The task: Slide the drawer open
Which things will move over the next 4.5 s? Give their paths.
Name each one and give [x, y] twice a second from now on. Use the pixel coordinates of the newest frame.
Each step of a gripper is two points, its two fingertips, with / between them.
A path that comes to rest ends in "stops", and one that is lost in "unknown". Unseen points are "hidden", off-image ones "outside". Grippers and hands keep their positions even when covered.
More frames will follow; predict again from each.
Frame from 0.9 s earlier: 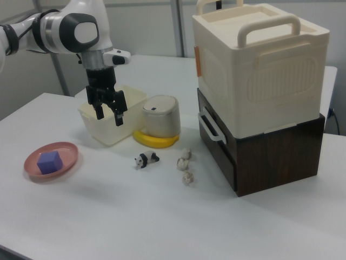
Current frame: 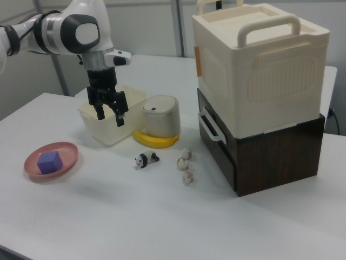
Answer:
dark wooden drawer with white handle: [216, 128] [216, 128] [216, 128] [216, 128] [216, 128] [215, 129] [212, 131] [209, 132] [207, 133] [205, 134]
black robot gripper: [101, 119]/[121, 126] [108, 122]/[129, 127] [134, 125]/[155, 126] [164, 128]/[185, 125] [188, 131]/[208, 125] [195, 135]/[209, 129] [189, 135]/[200, 131] [172, 132]/[184, 130] [142, 123]/[160, 124] [112, 114]/[136, 119]

